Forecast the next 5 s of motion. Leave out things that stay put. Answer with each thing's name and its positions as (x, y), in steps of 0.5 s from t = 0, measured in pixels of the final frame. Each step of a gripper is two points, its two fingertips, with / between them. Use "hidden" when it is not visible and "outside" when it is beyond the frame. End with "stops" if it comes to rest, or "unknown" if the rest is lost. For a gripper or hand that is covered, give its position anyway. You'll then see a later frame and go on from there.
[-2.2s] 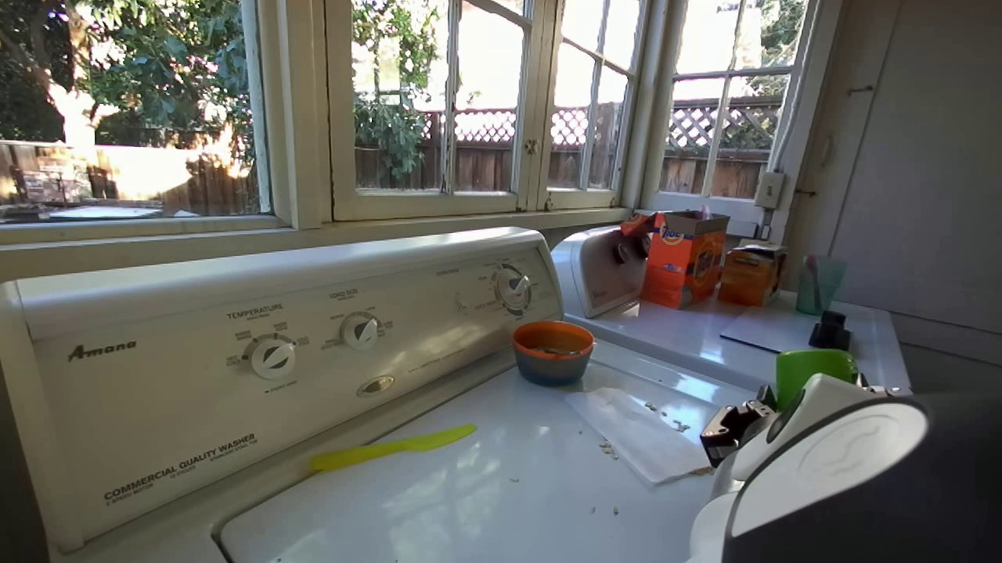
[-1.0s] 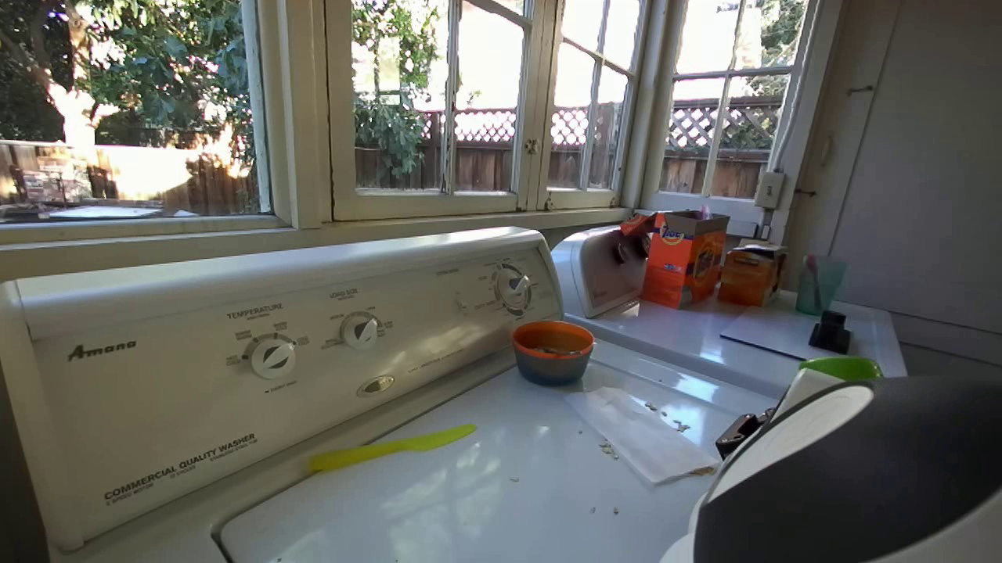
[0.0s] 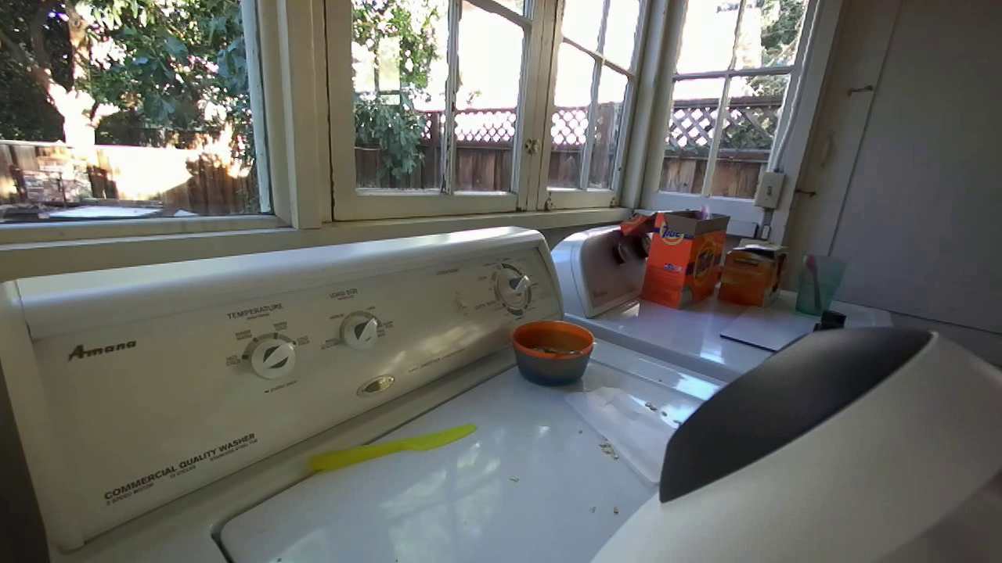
green plastic cup: hidden hidden hidden hidden hidden (977, 443) (964, 461) (954, 482) (968, 494) (985, 504) (968, 507)
magenta plastic cup: hidden hidden (858, 507) (858, 507) (858, 507) (858, 507) (850, 507) (841, 508) (838, 508) stops
gripper: (927, 387)/(835, 394) (953, 367)/(858, 365) (991, 349)/(888, 342) outside/(948, 333) outside/(963, 336) outside/(973, 374) outside/(935, 412) outside/(907, 431) outside/(919, 444) outside/(938, 458) outside/(907, 468)

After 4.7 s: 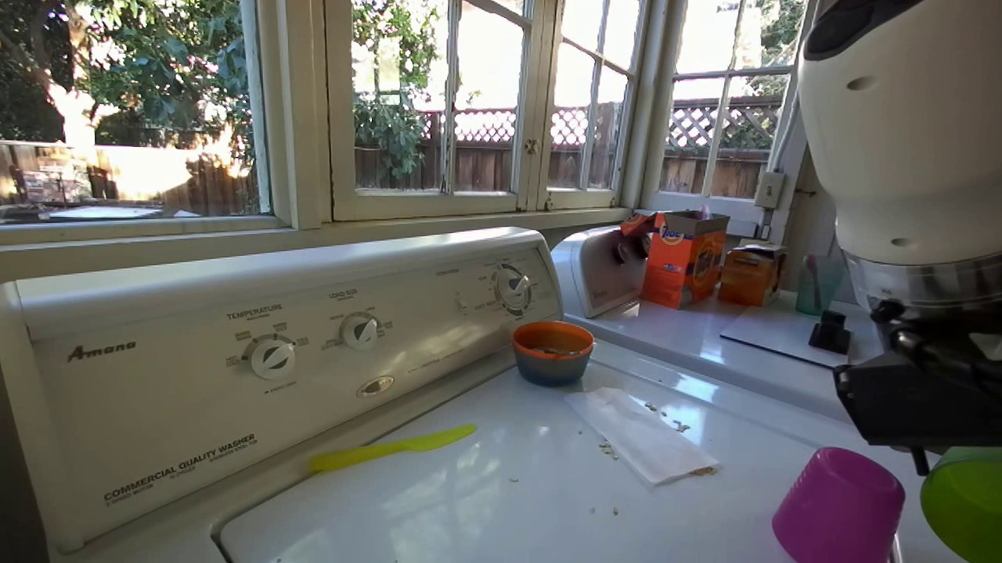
green plastic cup: (983, 505) (958, 512) (975, 561) (974, 561) (930, 561) stops
magenta plastic cup: (838, 508) (828, 506) (820, 502) (820, 502) (820, 502) (820, 502) (820, 502) (820, 502) (823, 499) (828, 493) (824, 475)
gripper: outside/(927, 464) outside/(897, 467) (980, 457)/(870, 445) (939, 434)/(840, 422) (934, 408)/(812, 394) (979, 405)/(831, 388) (965, 447)/(817, 416) (990, 481)/(838, 443) (996, 516)/(851, 488) (911, 485)/(852, 475) (866, 476)/(864, 476)

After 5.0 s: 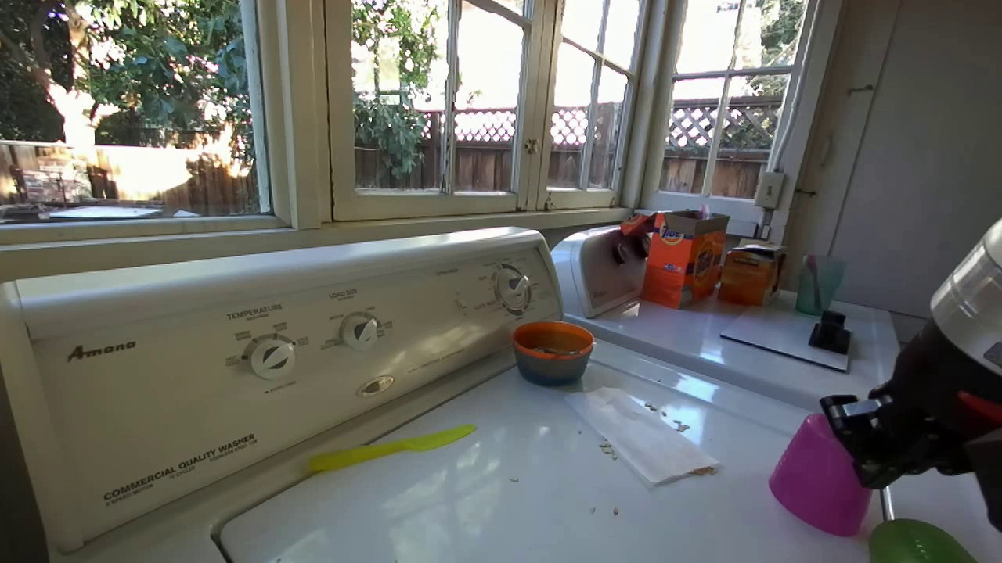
green plastic cup: (925, 561) (925, 561) (925, 561) (925, 561) (925, 561) (925, 561) (923, 561) (922, 556) (929, 526) (958, 444) (986, 363)
magenta plastic cup: (824, 475) (810, 453) stops
gripper: (866, 476)/(864, 476) (842, 460)/(841, 460) (851, 448)/(817, 444) (909, 470)/(806, 455) (944, 514)/(815, 489) (960, 530)/(829, 510) (968, 552)/(838, 535) (939, 556)/(849, 544) (944, 493)/(855, 488) (973, 381)/(882, 387) outside/(926, 321)

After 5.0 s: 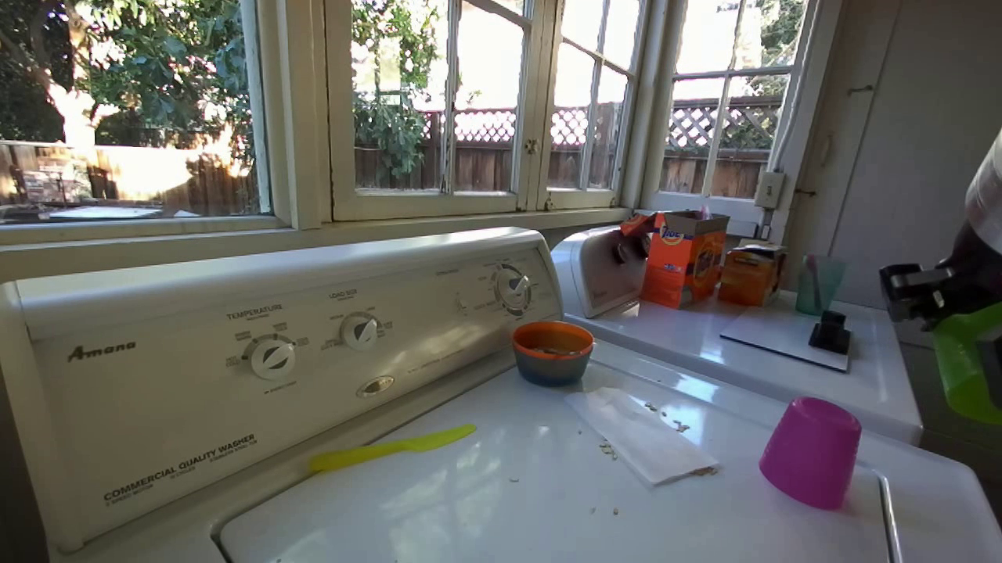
green plastic cup: (986, 363) (960, 355) (927, 356) hidden hidden hidden hidden hidden hidden hidden hidden
gripper: outside/(926, 321) outside/(915, 311) (987, 299)/(892, 305) (956, 304)/(866, 308) (909, 306)/(828, 306) (883, 317)/(806, 316) (891, 321)/(812, 321) (896, 323)/(816, 323) (882, 329)/(804, 327) (881, 340)/(803, 338) (896, 334)/(816, 331)

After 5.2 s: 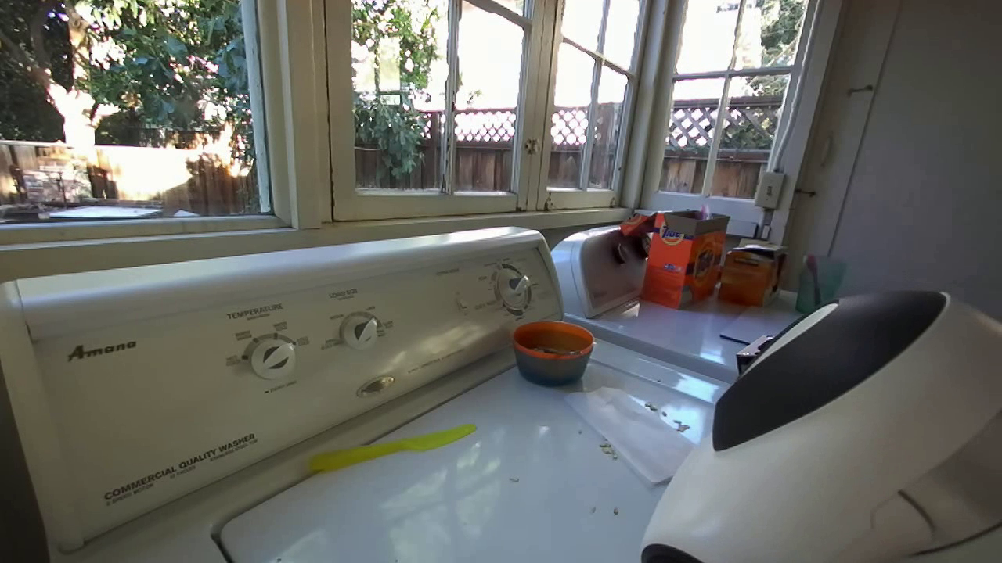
gripper: (894, 338)/(814, 335) (886, 351)/(808, 346) (880, 358)/(803, 353) (872, 363)/(797, 356) (880, 369)/(784, 359) (891, 358)/(784, 343) (918, 330)/(807, 312) (950, 303)/(835, 285) (962, 330)/(846, 302) (984, 347)/(862, 308) outside/(910, 318)

